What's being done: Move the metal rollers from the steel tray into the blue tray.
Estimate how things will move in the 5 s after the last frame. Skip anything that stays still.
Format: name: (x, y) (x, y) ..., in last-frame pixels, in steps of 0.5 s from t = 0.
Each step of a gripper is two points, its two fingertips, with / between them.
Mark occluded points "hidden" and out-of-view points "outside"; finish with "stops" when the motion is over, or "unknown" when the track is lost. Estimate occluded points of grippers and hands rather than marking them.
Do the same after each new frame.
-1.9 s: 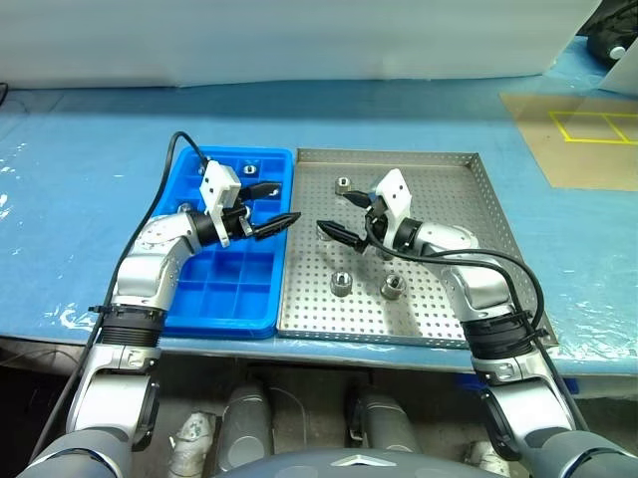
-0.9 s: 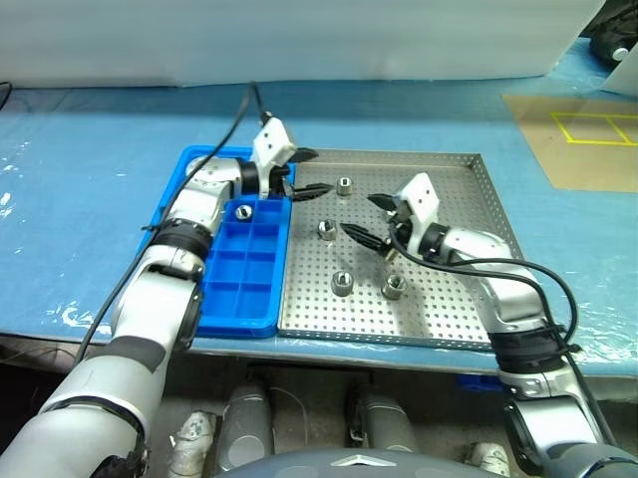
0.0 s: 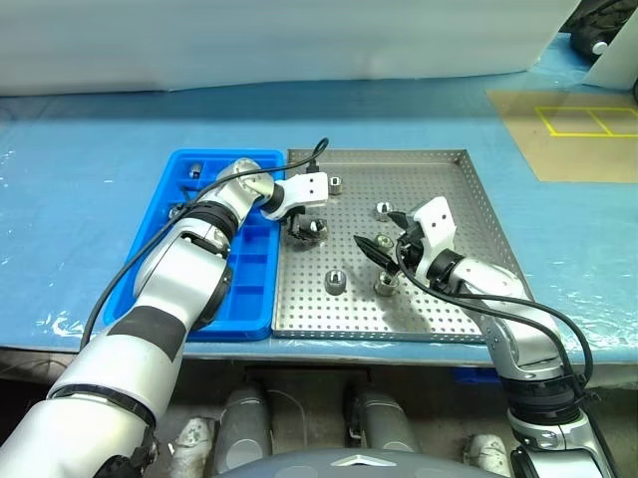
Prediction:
metal roller: (319, 229) (315, 228) (316, 218) (314, 203) (248, 205) (195, 229) (183, 240) (191, 248) (192, 248) hidden hidden
metal roller: (335, 282) (332, 282) (331, 282) (332, 283) (337, 285) (355, 287) (360, 288) (361, 288) (358, 285) (338, 282) (332, 281)
metal roller: (386, 284) (383, 282) (382, 282) (382, 284) (388, 287) (404, 294) (409, 297) (410, 297) (410, 293) (390, 285) (382, 282)
metal roller: (335, 185) (331, 185) (330, 185) (330, 185) (337, 185) (361, 188) (368, 188) (370, 189) hidden (334, 185) (332, 185)
metal roller: (383, 245) (379, 244) (375, 244) (373, 245) (378, 248) hidden hidden hidden (404, 252) (381, 246) (376, 244)
metal roller: (384, 211) (379, 210) (378, 210) (379, 211) hidden (417, 219) (418, 220) (419, 220) hidden (382, 211) (379, 210)
left gripper: (320, 238)/(325, 218) (319, 243)/(323, 223) (325, 230)/(325, 211) (327, 213)/(322, 195) (261, 216)/(255, 193) (212, 238)/(204, 216) (201, 249)/(191, 228) (201, 245)/(186, 220) (236, 183)/(222, 152) (321, 204)/(318, 172) (329, 260)/(342, 231)
right gripper: (354, 236)/(386, 213) (353, 238)/(388, 217) (352, 237)/(387, 215) (347, 235)/(380, 211) (317, 225)/(343, 196) (261, 242)/(276, 204) (250, 247)/(263, 206) (258, 245)/(271, 205) (287, 232)/(305, 196) (324, 229)/(351, 200) (363, 266)/(393, 235)

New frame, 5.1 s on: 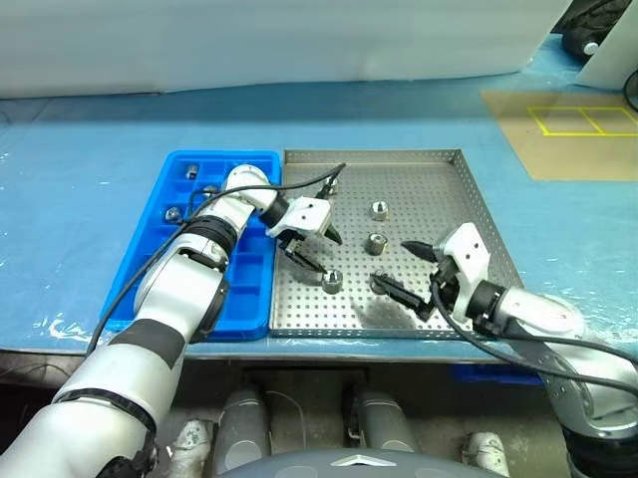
metal roller: hidden (154, 270) (153, 272) (151, 273) hidden (181, 254) (189, 249) (195, 246) (192, 246) hidden (145, 276)
metal roller: (332, 281) (331, 284) (331, 288) (339, 268) (298, 202) (226, 202) (226, 211) (228, 228) (229, 228) hidden (180, 247)
metal roller: (381, 282) (379, 281) (379, 282) (378, 281) (383, 284) (405, 292) (409, 294) (413, 295) (411, 294) (399, 290) (373, 280)
metal roller: (331, 185) (327, 186) (326, 186) (325, 185) (334, 185) (359, 187) (365, 188) (371, 188) (369, 188) (352, 186) (319, 185)
metal roller: (376, 244) (373, 244) (370, 244) (369, 243) (375, 245) hidden hidden hidden hidden (391, 248) (364, 242)
metal roller: (379, 210) (377, 210) (375, 210) (374, 209) (382, 211) (408, 217) (415, 219) (420, 220) (418, 219) (401, 215) hidden
left gripper: (326, 272)/(342, 244) (329, 292)/(345, 266) (332, 305)/(346, 283) (345, 285)/(354, 264) (310, 218)/(312, 197) (241, 214)/(237, 191) (241, 222)/(235, 201) (242, 229)/(228, 197) (270, 177)/(255, 142) (341, 213)/(338, 179) (386, 260)/(391, 225)
right gripper: (371, 276)/(401, 243) (368, 285)/(400, 256) (368, 287)/(401, 260) (361, 282)/(392, 252) (334, 270)/(357, 234) (297, 271)/(309, 231) (301, 275)/(312, 234) (304, 278)/(315, 236) (306, 271)/(319, 231) (345, 271)/(366, 236) (386, 286)/(421, 258)

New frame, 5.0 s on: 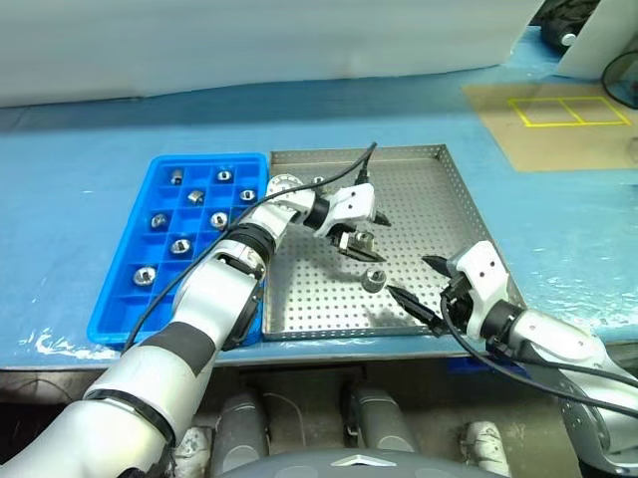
metal roller: (145, 276) (129, 289) (115, 301) (112, 304) (112, 306) (155, 273) (191, 247) (188, 249) (186, 251) stops
metal roller: (180, 247) (165, 256) (150, 266) (147, 268) (147, 269) (188, 246) (227, 227) (225, 227) (223, 227) stops
metal roller: (373, 280) (362, 276) (352, 273) (359, 242) (345, 210) (255, 166) (193, 247) (189, 261) (183, 273) (187, 269) (195, 280)
metal roller: (319, 185) (303, 187) (288, 188) hidden hidden (329, 186) (369, 188) (366, 188) (365, 188) (362, 188) (359, 188)
metal roller: (364, 242) hidden hidden hidden (336, 239) (374, 245) hidden hidden hidden (399, 253) (396, 252)
metal roller: hidden hidden (339, 206) hidden hidden (379, 211) (419, 219) (415, 219) (415, 220) hidden (409, 217)
left gripper: (386, 260)/(391, 225) (374, 281)/(381, 251) (360, 293)/(367, 269) (372, 259)/(376, 236) (360, 225)/(361, 203) (272, 177)/(267, 153) (213, 257)/(207, 233) (210, 271)/(203, 248) (205, 283)/(198, 261) (207, 280)/(201, 257) (207, 289)/(201, 259)
right gripper: (386, 286)/(421, 258) (391, 295)/(429, 269) (392, 300)/(432, 276) (382, 292)/(419, 266) (370, 281)/(403, 253) (335, 259)/(357, 225) (298, 264)/(310, 226) (301, 268)/(312, 230) (315, 273)/(325, 237) (308, 249)/(319, 207) (307, 255)/(317, 214)

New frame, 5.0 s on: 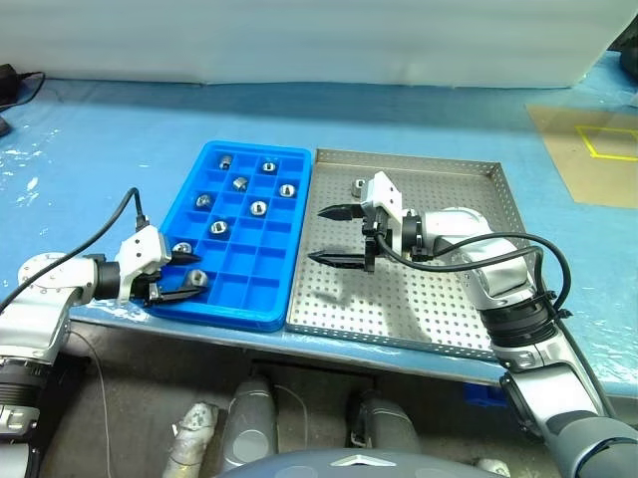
metal roller: (182, 251) (184, 250) (180, 251) (176, 252) (174, 253) stops
metal roller: (195, 280) (202, 290) (198, 291) (195, 292) (193, 293) (193, 293) (193, 293) (193, 293) (193, 293) (190, 296) (189, 297)
metal roller: (359, 188) (360, 188) (358, 187) (357, 184) (355, 184) (355, 185) (355, 185) (349, 185) (348, 185) (335, 163) (268, 202)
left gripper: (207, 289)/(201, 259) (224, 264)/(215, 235) (262, 194)/(248, 172) (268, 196)/(254, 174) (274, 198)/(262, 177) (279, 205)/(267, 182) (279, 205)/(267, 183) (278, 212)/(265, 190) (278, 212)/(265, 190) (273, 204)/(262, 181) (237, 209)/(225, 184)
right gripper: (307, 255)/(317, 214) (312, 248)/(326, 209) (330, 208)/(354, 183) (331, 190)/(353, 173) (333, 190)/(353, 173) (343, 196)/(354, 178) (344, 196)/(355, 178) (337, 192)/(348, 174) (336, 190)/(348, 174) (324, 166)/(342, 153) (263, 214)/(271, 189)

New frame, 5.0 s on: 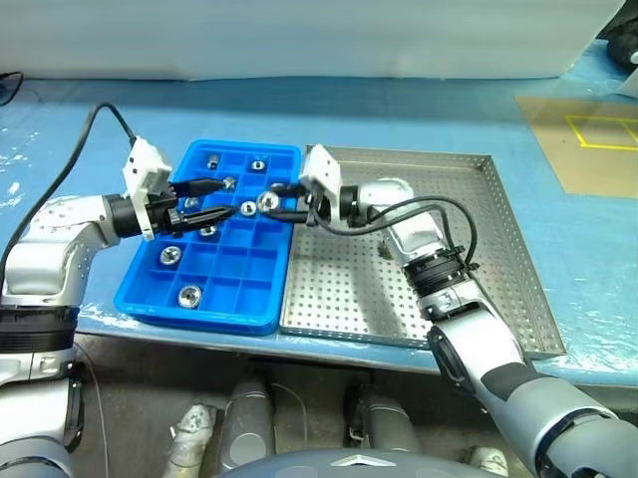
metal roller: (170, 256) (176, 252) (176, 253) (174, 254) (168, 257) (165, 258) (165, 258) (168, 257) (179, 249) (189, 245) (188, 245)
metal roller: (207, 230) (213, 227) hidden hidden hidden hidden hidden (205, 231) (216, 225) (226, 222) (229, 221)
metal roller: (189, 297) (195, 292) (195, 288) (194, 287) (189, 290) (186, 291) (186, 291) (188, 289) (198, 283) (206, 279) (205, 281)
metal roller: (268, 202) (263, 234) (271, 237) (271, 237) (266, 238) (264, 239) (264, 239) (267, 238) (277, 236) hidden (285, 234)
metal roller: (389, 248) hidden (393, 249) (393, 248) (386, 246) (389, 239) (346, 233) (295, 241) (267, 272) (255, 285) (266, 287)
metal roller: hidden (406, 215) hidden (401, 215) (394, 214) (391, 213) hidden (396, 214) (407, 217) (417, 219) (420, 220)
left gripper: (237, 209)/(225, 184) (234, 218)/(219, 192) (248, 214)/(235, 188) (265, 214)/(253, 189) (277, 218)/(267, 193) (280, 221)/(270, 196) (271, 217)/(261, 193) (257, 227)/(246, 203) (225, 279)/(215, 250) (222, 307)/(216, 274) (240, 276)/(234, 246)
right gripper: (263, 214)/(271, 189) (257, 244)/(262, 222) (271, 212)/(281, 181) (319, 206)/(335, 177) (357, 238)/(378, 217) (377, 246)/(397, 230) (335, 245)/(349, 223) (287, 257)/(298, 230) (262, 289)/(267, 261) (251, 300)/(253, 271) (274, 274)/(277, 242)

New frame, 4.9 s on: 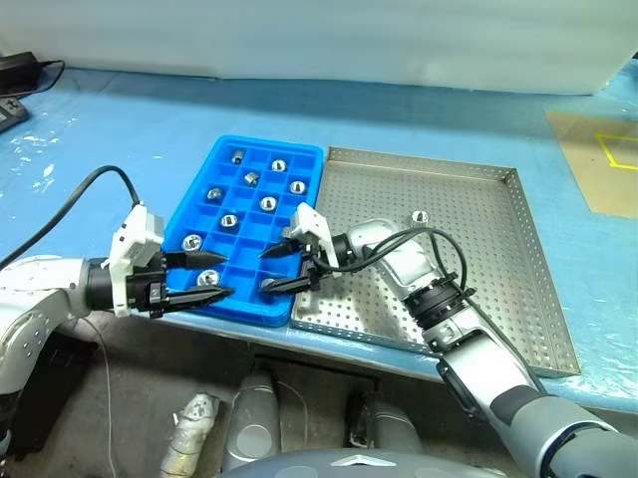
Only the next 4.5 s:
metal roller: (191, 243) (173, 252) (163, 258) (166, 256) (164, 257) (167, 256) (184, 247) (186, 246) (185, 245) (176, 252)
metal roller: (229, 221) hidden (199, 231) hidden hidden hidden (224, 222) (222, 222) (222, 221) hidden
metal roller: (208, 279) (191, 289) (182, 295) (185, 293) (184, 294) (187, 293) (200, 284) (202, 283) (202, 282) (194, 287)
metal roller: (288, 233) (271, 236) (262, 239) (264, 239) (263, 238) (266, 238) hidden hidden hidden (271, 236)
metal roller: (268, 286) (256, 291) (248, 295) (250, 293) (249, 293) (252, 294) (264, 289) (265, 288) (265, 287) (258, 290)
metal roller: (420, 220) hidden (393, 212) (393, 211) (391, 209) (298, 210) (241, 233) (239, 252) (241, 255) (233, 258)
left gripper: (234, 290)/(228, 259) (262, 220)/(255, 194) (302, 223)/(296, 199) (304, 229)/(299, 205) (291, 223)/(285, 198) (241, 222)/(232, 198) (206, 233)/(190, 210) (203, 233)/(187, 209) (221, 221)/(204, 198) (269, 214)/(255, 195)
right gripper: (259, 291)/(258, 256) (335, 207)/(352, 185) (366, 194)/(391, 179) (372, 207)/(395, 195) (373, 211)/(395, 200) (279, 218)/(294, 199) (222, 246)/(234, 222) (220, 255)/(228, 225) (235, 238)/(245, 207) (320, 212)/(340, 187)

